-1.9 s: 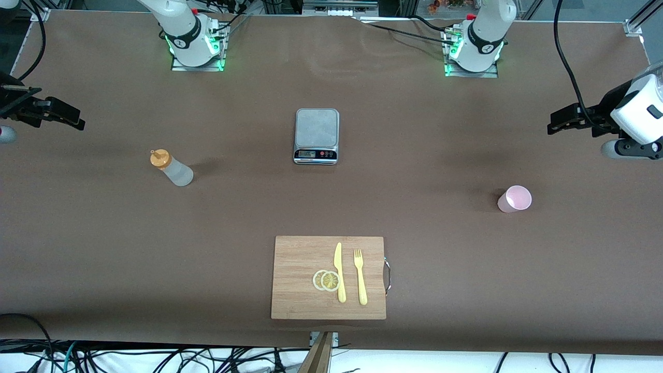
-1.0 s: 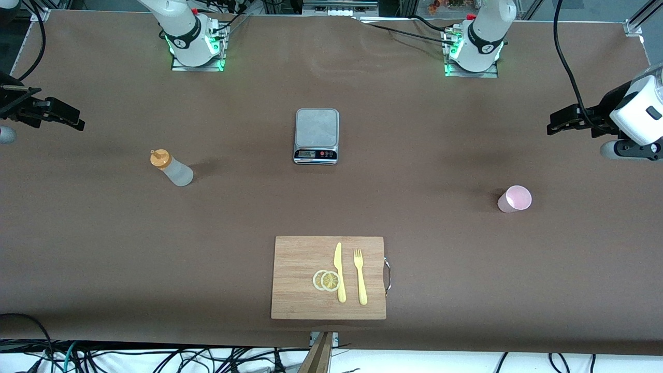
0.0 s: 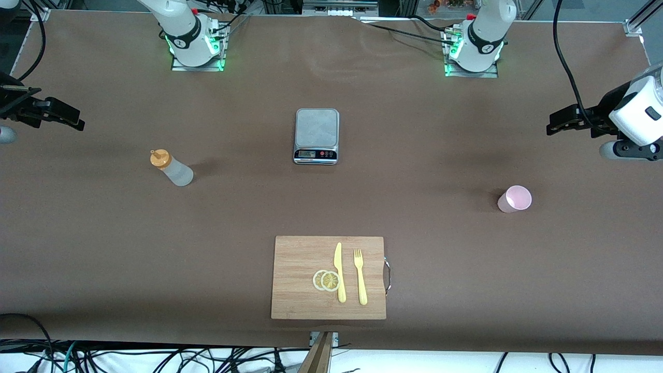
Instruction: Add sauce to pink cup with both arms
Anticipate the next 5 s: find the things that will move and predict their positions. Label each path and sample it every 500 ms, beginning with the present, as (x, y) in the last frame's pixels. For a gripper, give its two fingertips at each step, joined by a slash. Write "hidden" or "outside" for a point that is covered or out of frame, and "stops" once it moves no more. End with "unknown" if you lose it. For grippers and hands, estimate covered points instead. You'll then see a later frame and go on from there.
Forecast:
pink cup: (515, 199) (515, 199) (515, 199) (515, 199) (515, 199) (515, 199) (515, 199) (515, 199) (499, 198) (464, 196) (395, 172)
robot's left gripper: (549, 131)/(590, 133) (548, 131)/(589, 134) (550, 133)/(590, 135) (554, 147)/(592, 147) (549, 183)/(583, 184) (530, 193)/(560, 195) (521, 195)/(549, 196) (518, 197)/(539, 198) (526, 199)/(527, 199) (486, 200)/(487, 200) (405, 172)/(406, 172)
robot's right gripper: (40, 124)/(80, 127) (40, 124)/(80, 127) (40, 124)/(80, 127) (40, 124)/(80, 127) (45, 128)/(85, 129) (54, 150)/(87, 132) (58, 152)/(89, 133) (57, 152)/(88, 133) (56, 152)/(87, 133) (55, 152)/(86, 132) (68, 155)/(90, 129)

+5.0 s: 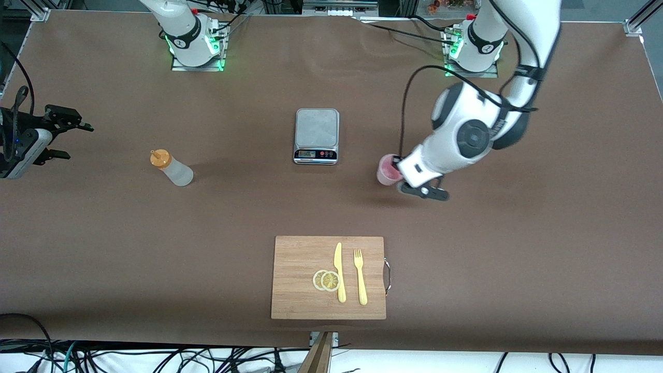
pink cup: (391, 170) hidden hidden hidden hidden (318, 123) stops
robot's left gripper: (401, 170)/(402, 170) (354, 140)/(355, 140) (337, 128)/(338, 128) (329, 125)/(330, 126) (318, 122)/(336, 128) (339, 125)/(370, 132) (441, 154)/(477, 153) (544, 146)/(580, 141) (557, 137)/(594, 137) (541, 134)/(580, 135) (539, 135)/(577, 137)
robot's right gripper: (69, 155)/(90, 129) (88, 163)/(100, 134) (117, 173)/(120, 144) (144, 175)/(144, 146) (160, 180)/(160, 153) (178, 188)/(177, 160) (185, 186)/(182, 159) (191, 184)/(187, 158) (191, 175)/(189, 166) (189, 169)/(188, 160) (218, 161)/(217, 152)

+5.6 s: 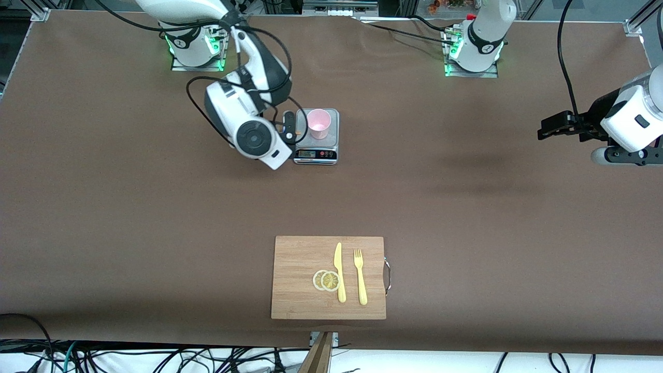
sauce bottle with orange cap: hidden hidden hidden (269, 129) (236, 142) (204, 155) (178, 165) (183, 173) stops
robot's right gripper: (259, 139)/(259, 131) (271, 132)/(271, 123) (272, 132)/(271, 124) (268, 135)/(268, 127) (263, 141)/(262, 133) (213, 161)/(211, 152) (195, 170)/(194, 162) (200, 174)/(199, 166) (196, 178)/(194, 163) (182, 185)/(179, 159) (141, 179)/(137, 150)

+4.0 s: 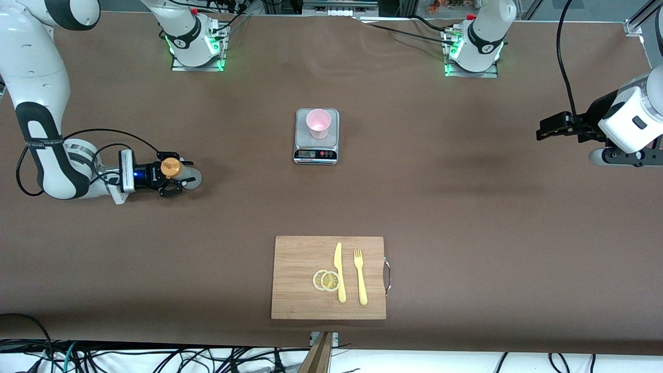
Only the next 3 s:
robot's right gripper: (196, 178)/(194, 163) (182, 185)/(179, 159) (142, 179)/(138, 150) (101, 163)/(115, 133) (88, 157)/(120, 140) (68, 133)/(107, 136) (31, 120)/(72, 128)

